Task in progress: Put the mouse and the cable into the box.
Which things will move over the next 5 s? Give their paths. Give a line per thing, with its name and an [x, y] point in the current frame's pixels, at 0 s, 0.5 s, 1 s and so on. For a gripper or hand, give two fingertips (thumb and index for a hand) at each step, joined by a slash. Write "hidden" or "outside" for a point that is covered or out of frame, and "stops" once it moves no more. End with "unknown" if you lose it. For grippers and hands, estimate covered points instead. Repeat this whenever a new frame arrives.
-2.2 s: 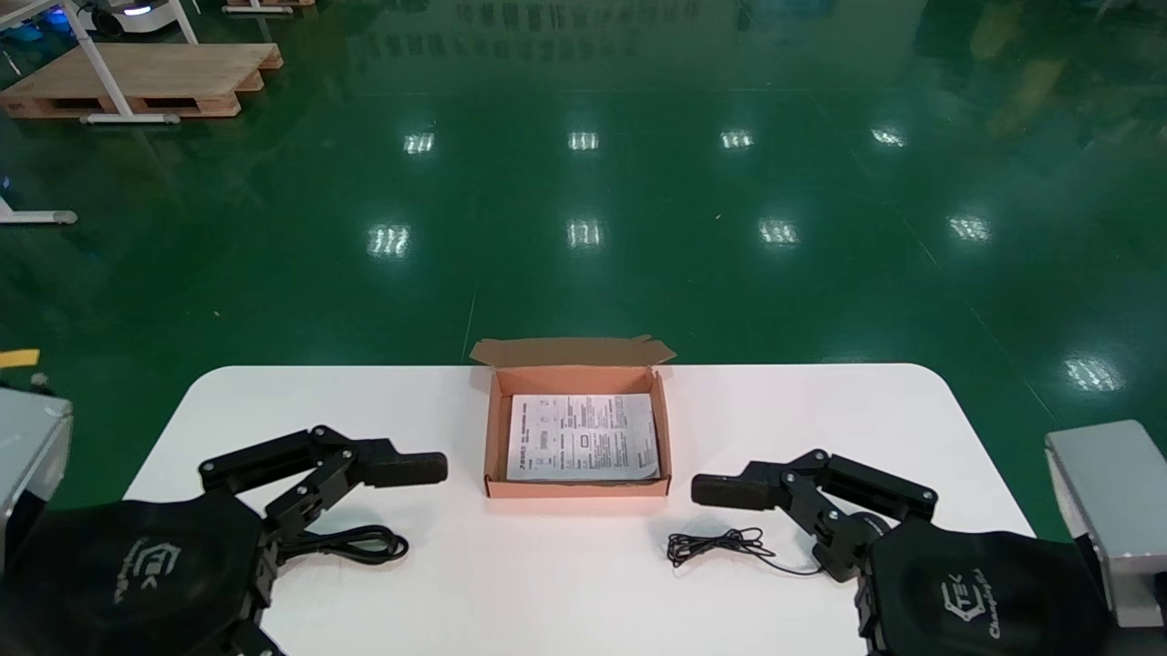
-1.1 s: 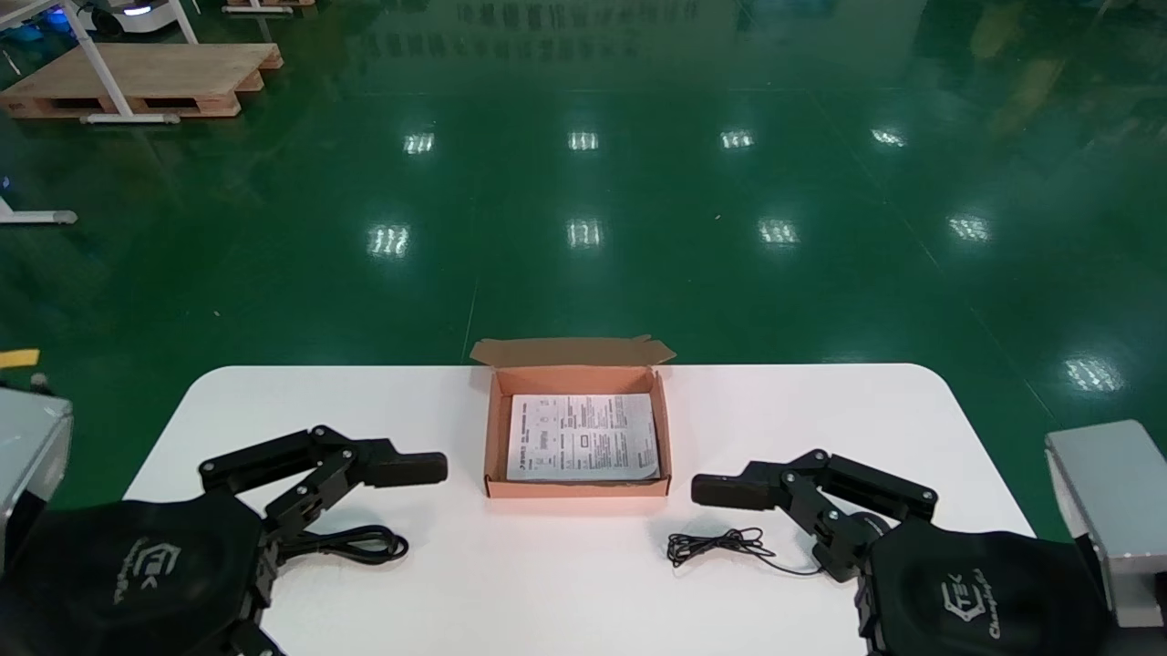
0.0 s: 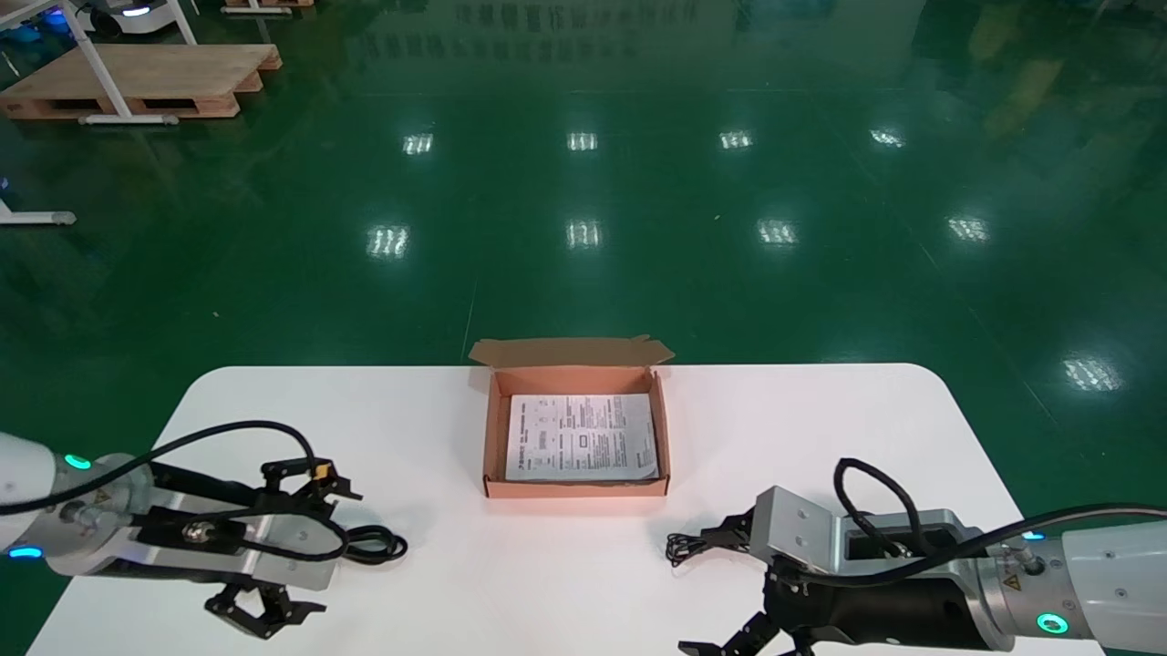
robot's left gripper: [310, 607]/[346, 522] [316, 588]/[338, 510] [316, 589]/[334, 517] [306, 597]/[325, 525] [304, 598]/[324, 527] [304, 598]/[324, 527] [304, 599]/[324, 527] [305, 598]/[324, 528] [309, 589]/[324, 536] [316, 574]/[322, 550] [319, 567]/[321, 557]
robot's right gripper: [693, 642]/[708, 553] outside/[711, 582] outside/[708, 605] outside/[710, 612] [684, 637]/[700, 561] [699, 586]/[714, 520] [711, 575]/[727, 511] [710, 574]/[726, 513] [709, 566]/[720, 522] [710, 553]/[714, 534] [711, 547]/[712, 540]

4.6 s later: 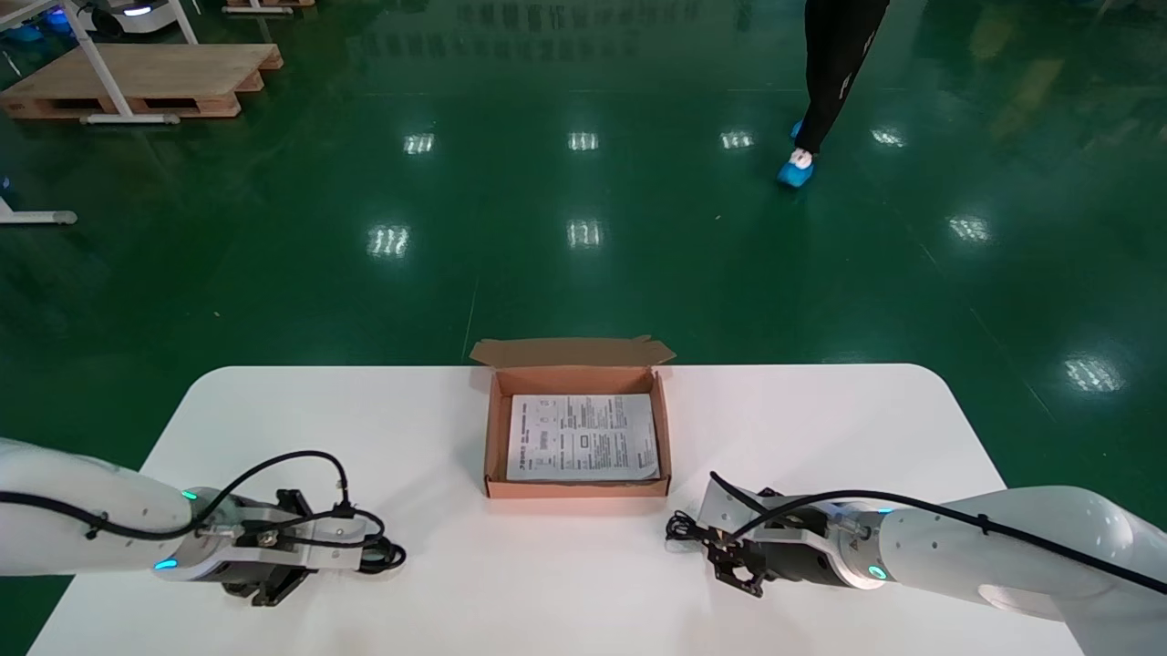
black bundled power cable: [330, 550] [330, 550] [350, 485] [442, 444] [534, 404] [571, 393] [571, 401] [587, 439] stops
black wired mouse: hidden hidden [846, 538] [821, 452] [796, 367] [800, 327] [823, 316] [772, 343] [859, 334] [725, 384] [565, 441]
hand on the right: outside outside [813, 46]/[822, 53] [663, 108]/[679, 104] [512, 170]/[535, 156] outside outside outside outside outside outside
robot's left gripper: [317, 571]/[322, 553] [319, 566]/[321, 558] [373, 488]/[374, 480] [530, 393]/[531, 386] [543, 391]/[544, 383] [566, 391]/[567, 385] [563, 408]/[564, 401] [560, 411]/[562, 392] [438, 362]/[432, 320] [349, 348]/[333, 292] [349, 350]/[332, 291]
robot's right gripper: [710, 550]/[713, 537] [711, 547]/[712, 540] [749, 442]/[751, 436] [827, 236]/[831, 230] [827, 230]/[832, 224] [828, 230]/[832, 224] [828, 231]/[832, 224] [827, 230]/[832, 224] [809, 244]/[813, 238] [662, 286]/[664, 279] [544, 345]/[544, 338]

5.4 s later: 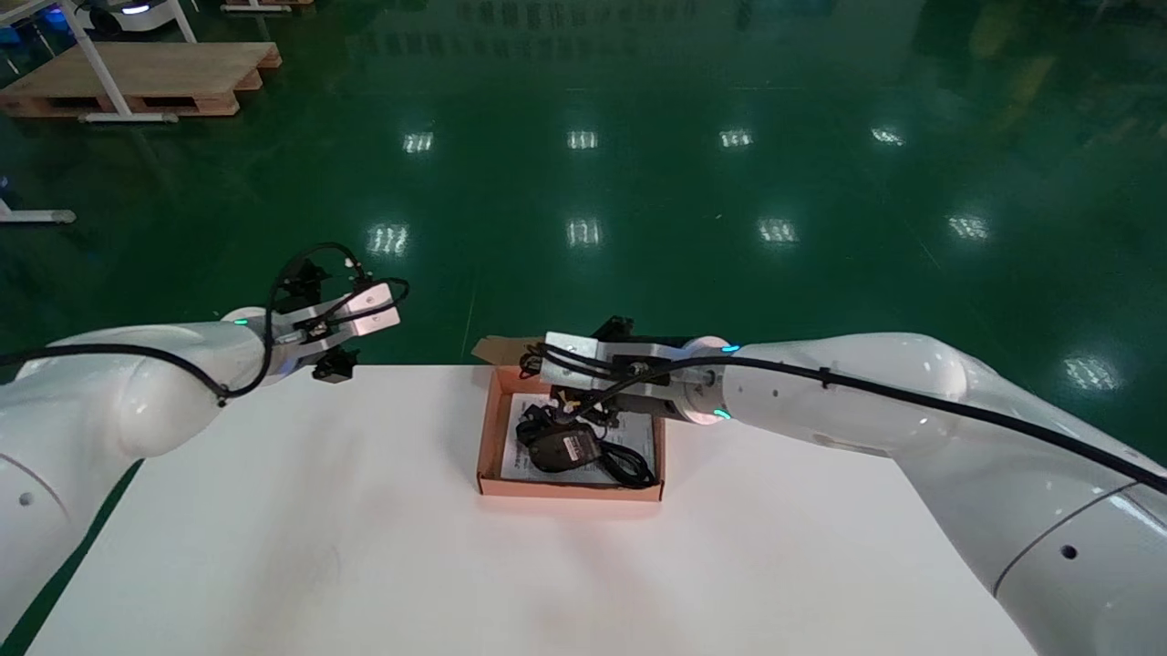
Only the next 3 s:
robot's left gripper: [348, 349]/[331, 291] [349, 350]/[331, 292] [377, 414]/[352, 360] [441, 480]/[407, 430] [485, 496]/[451, 440] [471, 548]/[452, 446] outside/[417, 510]
robot's right gripper: [566, 370]/[566, 363] [573, 378]/[574, 369] [568, 414]/[575, 387] [567, 464]/[592, 408] [592, 499]/[626, 421] [652, 580]/[676, 461] outside/[720, 530]

